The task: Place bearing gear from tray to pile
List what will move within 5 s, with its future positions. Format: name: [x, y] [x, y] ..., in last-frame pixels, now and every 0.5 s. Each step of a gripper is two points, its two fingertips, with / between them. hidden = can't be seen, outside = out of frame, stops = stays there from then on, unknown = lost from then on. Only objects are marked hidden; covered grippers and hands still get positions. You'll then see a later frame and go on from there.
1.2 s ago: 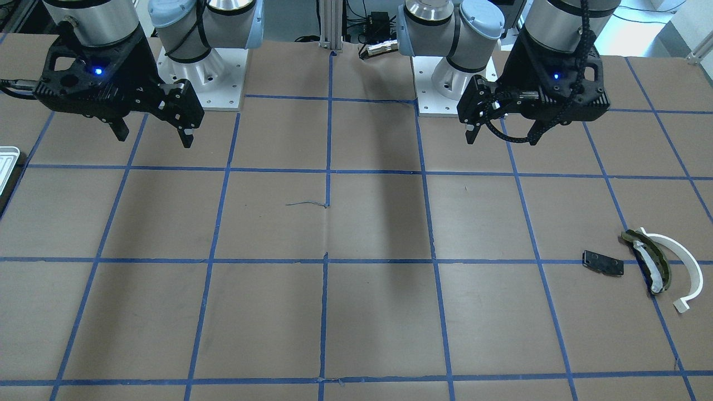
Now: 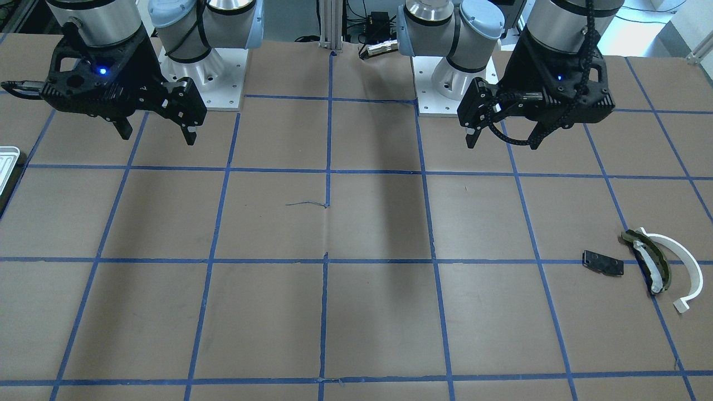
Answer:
robot's right gripper: [190, 141]/[131, 136] [189, 140]/[128, 139] [130, 141]/[66, 145] [15, 137]/outside outside outside outside outside outside outside outside

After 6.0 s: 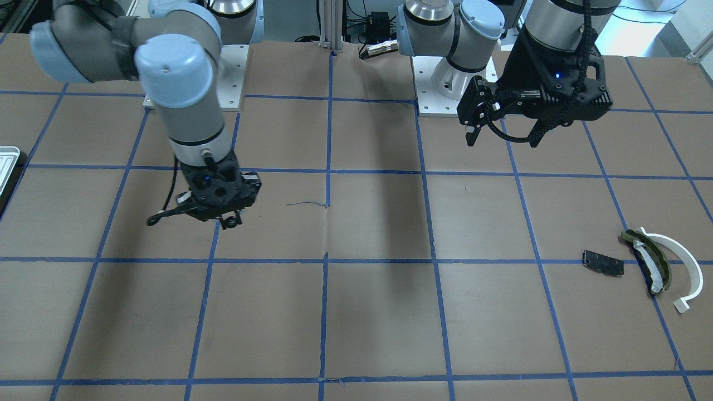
robot's left gripper: [528, 144]/[471, 143] [528, 144]/[471, 143] [527, 144]/[471, 143] [514, 148]/[459, 146] [433, 176]/[383, 174] [369, 216]/[326, 214] [348, 226]/[308, 223] [345, 229]/[306, 227] [343, 238]/[305, 235] [341, 240]/[309, 238] [336, 240]/[323, 240]
robot's right gripper: [237, 221]/[225, 225] [317, 231]/[306, 233] [330, 232]/[314, 235] [306, 226]/[264, 237] [147, 208]/[93, 227] outside outside outside outside outside outside

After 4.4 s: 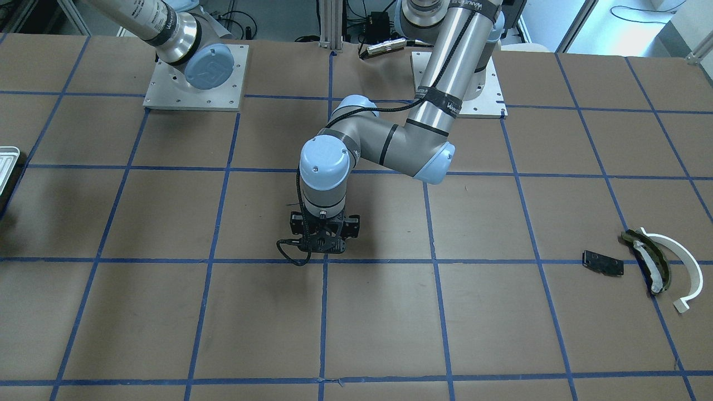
robot's left gripper: [342, 240]/[308, 238] [334, 239]/[321, 239] [398, 254]/[385, 253] [545, 242]/[532, 240] [579, 229]/[568, 227] [580, 227]/[569, 225] [608, 230]/[575, 226] [611, 228]/[576, 227] [576, 222]/[540, 221] [514, 216]/[477, 217] [403, 222]/[367, 227]
robot's right gripper: outside outside outside outside outside [101, 196]/[88, 197] [239, 202]/[228, 201] [323, 229]/[313, 228] [340, 236]/[322, 236] [302, 223]/[256, 221] [215, 162]/[158, 159]

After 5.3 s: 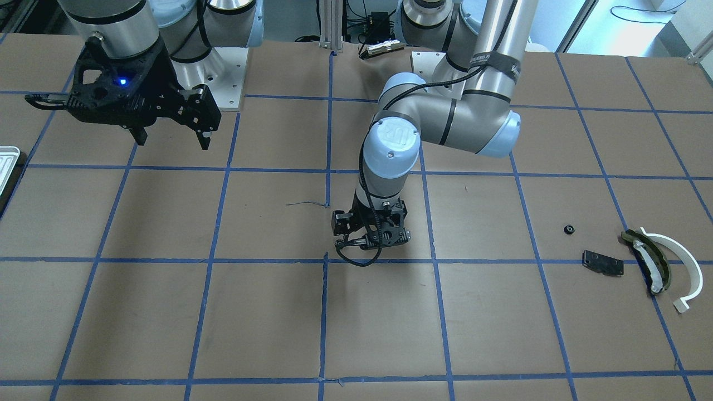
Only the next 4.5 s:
small black bearing gear: [339, 244] hidden hidden hidden hidden hidden [556, 228] stops
robot's left gripper: [380, 231]/[345, 237] [352, 241]/[321, 245] [342, 244]/[331, 245] [421, 241]/[410, 242] [549, 225]/[539, 224] [569, 236]/[560, 235] [564, 234]/[555, 234] [561, 228]/[552, 227] [580, 222]/[553, 221] [572, 194]/[526, 195]

